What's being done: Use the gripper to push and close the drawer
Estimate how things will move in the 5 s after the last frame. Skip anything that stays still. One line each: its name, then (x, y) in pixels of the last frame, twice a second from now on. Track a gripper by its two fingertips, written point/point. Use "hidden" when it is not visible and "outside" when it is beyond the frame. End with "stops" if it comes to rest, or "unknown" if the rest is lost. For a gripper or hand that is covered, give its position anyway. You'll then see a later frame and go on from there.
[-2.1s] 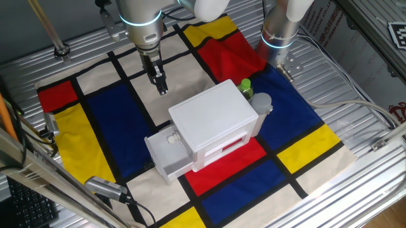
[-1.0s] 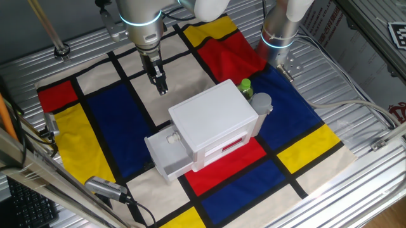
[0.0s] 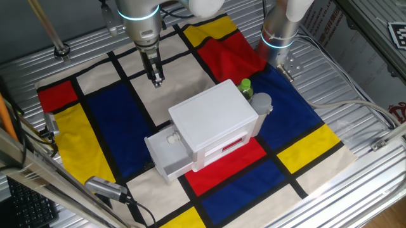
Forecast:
robot gripper: (158, 87)/(156, 84) (158, 86)/(157, 84) (158, 86)/(157, 84) (153, 89)/(152, 87) (146, 97)/(145, 96) (143, 107)/(142, 105) (143, 116)/(142, 114) (143, 125)/(141, 123) (142, 136)/(140, 134) (139, 145)/(138, 144) (140, 148)/(139, 146)

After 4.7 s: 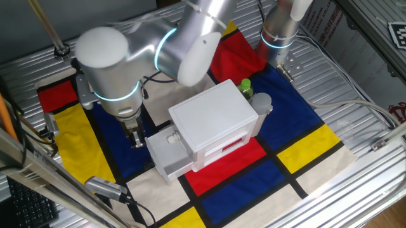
robot gripper: (139, 148)/(138, 146) (141, 148)/(140, 146) (143, 149)/(142, 147) (143, 149)/(141, 147) (142, 148)/(141, 146) (143, 148)/(142, 146) (147, 146)/(146, 144) (146, 147)/(145, 145) (141, 155)/(139, 154) (136, 165)/(134, 163) (134, 171)/(133, 169)

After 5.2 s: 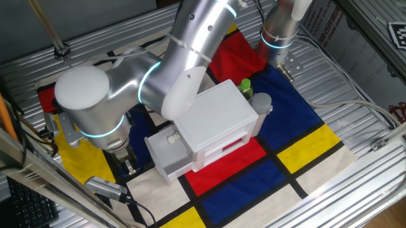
robot gripper: (133, 174)/(132, 172) (132, 178)/(131, 176) (131, 179)/(130, 177) (132, 182)/(131, 180) (133, 183)/(132, 181) (134, 184)/(132, 182) (134, 183)/(133, 181) stops

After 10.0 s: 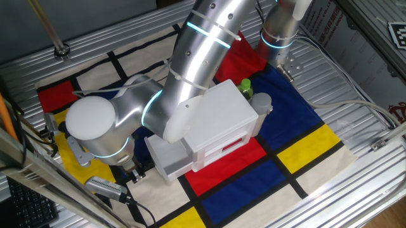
robot gripper: (139, 180)/(138, 178) (139, 179)/(138, 177) (139, 179)/(138, 177) (139, 179)/(138, 177) (140, 179)/(138, 177) (141, 178)/(140, 176) (142, 177)/(141, 175) (143, 177)/(142, 175) (145, 176)/(143, 174) (146, 176)/(144, 174) (147, 174)/(146, 172)

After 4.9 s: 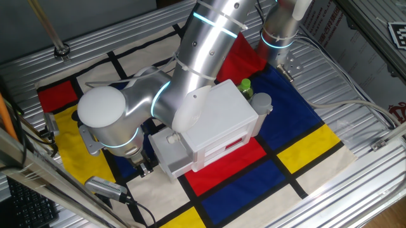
white plastic drawer: (190, 145) (190, 144) (191, 144) (193, 143) (194, 142) (196, 141) (198, 141) (199, 140) (200, 139) (202, 138) (203, 138)
robot gripper: (147, 174)/(146, 172) (148, 174)/(146, 172) (148, 172)/(147, 170) (150, 170)/(149, 168) (151, 170)/(150, 168) (153, 169)/(152, 167) (156, 167)/(154, 165) (156, 167)/(155, 165) (158, 166)/(157, 164) (161, 165)/(159, 163) (162, 164)/(161, 162)

